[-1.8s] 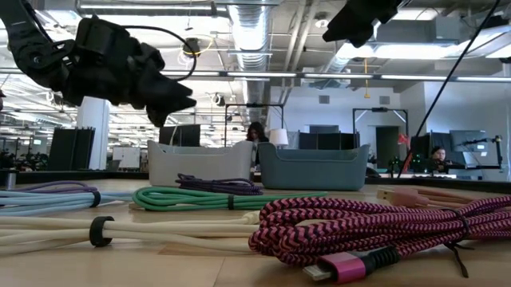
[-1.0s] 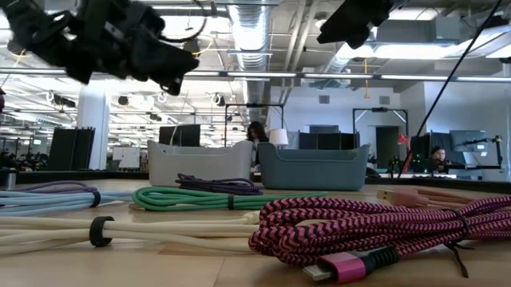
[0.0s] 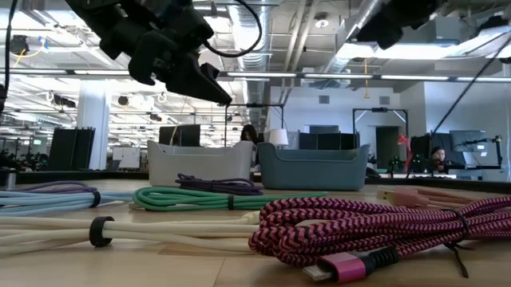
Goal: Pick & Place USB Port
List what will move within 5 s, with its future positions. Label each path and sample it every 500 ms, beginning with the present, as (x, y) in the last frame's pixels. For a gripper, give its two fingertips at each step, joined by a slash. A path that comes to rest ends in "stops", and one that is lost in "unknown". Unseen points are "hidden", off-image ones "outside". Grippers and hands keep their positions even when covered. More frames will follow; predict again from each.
dark purple cable: (219, 186) (219, 186) (219, 186) (218, 186) (230, 166) (261, 117) (287, 82) (294, 101) (301, 121) (307, 136) hidden
robot's left gripper: (230, 101)/(225, 101) (241, 122)/(235, 123) (234, 162)/(219, 164) (229, 188)/(219, 193) (235, 174)/(234, 174) (264, 76)/(264, 76) (301, 86)/(301, 86) (319, 117)/(320, 117) (310, 131)/(311, 131) (308, 132)/(311, 131) (305, 99)/(308, 97)
robot's right gripper: (363, 32)/(359, 37) (382, 28)/(378, 34) (384, 34)/(379, 39) stops

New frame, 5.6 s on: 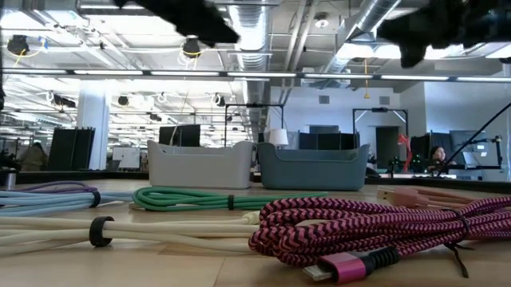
light purple cable: (54, 191) (54, 191) (54, 191) (54, 191) (54, 191) (54, 191) (54, 191) (54, 191) (55, 191) (64, 183) (94, 143)
robot's left gripper: (233, 39)/(231, 37) (157, 44)/(156, 43) (154, 60)/(153, 59) (163, 63)/(163, 63) (144, 95)/(144, 94) (130, 111)/(130, 111) (54, 122)/(54, 122) (44, 141)/(55, 128) (41, 199)/(54, 189) (67, 201)/(74, 193) (113, 170)/(113, 170)
robot's right gripper: (383, 23)/(379, 29) (384, 20)/(380, 26) (384, 19)/(380, 26) (384, 20)/(380, 26) (384, 24)/(380, 30) (378, 45)/(374, 50) (376, 46)/(373, 51) stops

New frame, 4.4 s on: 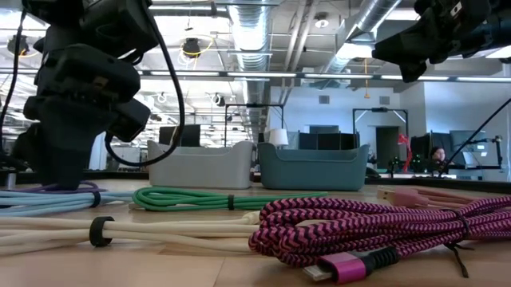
light purple cable: (57, 191) (88, 151) (130, 113) (202, 91) (201, 116) hidden hidden hidden hidden hidden hidden
robot's left gripper: (62, 202)/(72, 192) (98, 188)/(98, 188) (186, 70)/(186, 70) (221, 61)/(221, 61) (214, 110)/(214, 110) (222, 151)/(223, 151) (222, 151)/(226, 150) (230, 73)/(230, 68) (208, 11)/(204, 5) (191, 24)/(187, 20) (191, 24)/(188, 20)
robot's right gripper: (376, 47)/(373, 52) (376, 48)/(373, 53) (376, 49)/(373, 54) (376, 49)/(373, 54) (376, 49)/(373, 54) (377, 50)/(373, 55) (377, 53)/(374, 57) (377, 51)/(374, 56) (378, 24)/(374, 31) (388, 18)/(381, 26) (397, 51)/(393, 61)

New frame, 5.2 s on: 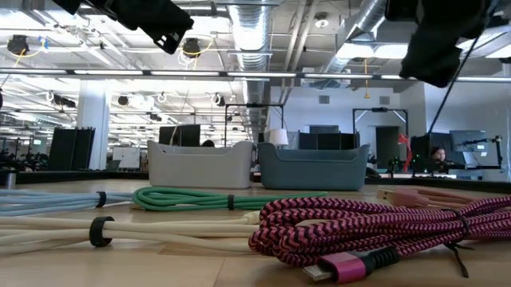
salmon pink cable: (444, 199) (444, 199) (444, 199) (444, 199) (446, 199) (426, 180) (372, 129) (282, 82) (235, 77) (207, 111) hidden
robot's left gripper: (190, 24)/(188, 21) (185, 54)/(183, 53) (150, 39)/(149, 39) (150, 50)/(149, 50) stops
robot's right gripper: (408, 65)/(405, 75) (419, 141)/(419, 147) (401, 180)/(401, 184) (460, 160)/(458, 171) (469, 201)/(466, 207) (464, 200)/(463, 202) (341, 109)/(341, 109) (262, 69)/(262, 69) (230, 49)/(230, 49) (198, 90)/(198, 90) (195, 128)/(195, 128)

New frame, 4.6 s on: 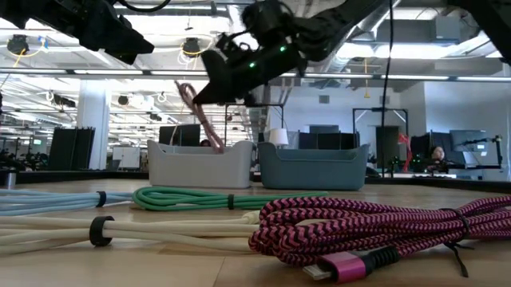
magenta and black braided cable: (387, 233) (387, 233) (387, 233) (387, 233) (387, 233) (387, 233) (387, 233) (387, 233) (387, 233) (387, 233) (383, 222)
robot's right gripper: (194, 100)/(194, 100) (195, 128)/(195, 128) (194, 127)/(196, 128) (203, 85)/(205, 87) (266, 8)/(264, 12) outside (389, 10)/(389, 10) (386, 50)/(386, 50) (475, 38)/(464, 57) (488, 97)/(460, 135) outside

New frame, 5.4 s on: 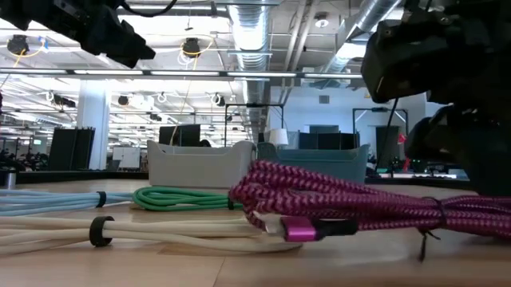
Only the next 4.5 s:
magenta and black braided cable: (378, 207) (362, 167) (329, 119) (313, 110) (312, 132) hidden hidden hidden hidden hidden
robot's left gripper: (154, 55)/(153, 55) (155, 61)/(154, 61) (155, 61)/(154, 60) (155, 60)/(155, 60) (155, 60)/(155, 60) (155, 60)/(155, 60) (155, 60)/(155, 60) (155, 60)/(155, 60) (155, 60)/(155, 60) (178, 63)/(177, 63)
robot's right gripper: outside (482, 161)/(481, 161) (380, 95)/(380, 95) (352, 113)/(352, 113) (343, 122)/(343, 122) (345, 159)/(345, 159) (342, 166)/(343, 165) (317, 109)/(318, 110) (328, 42)/(324, 49) (343, 19)/(340, 23)

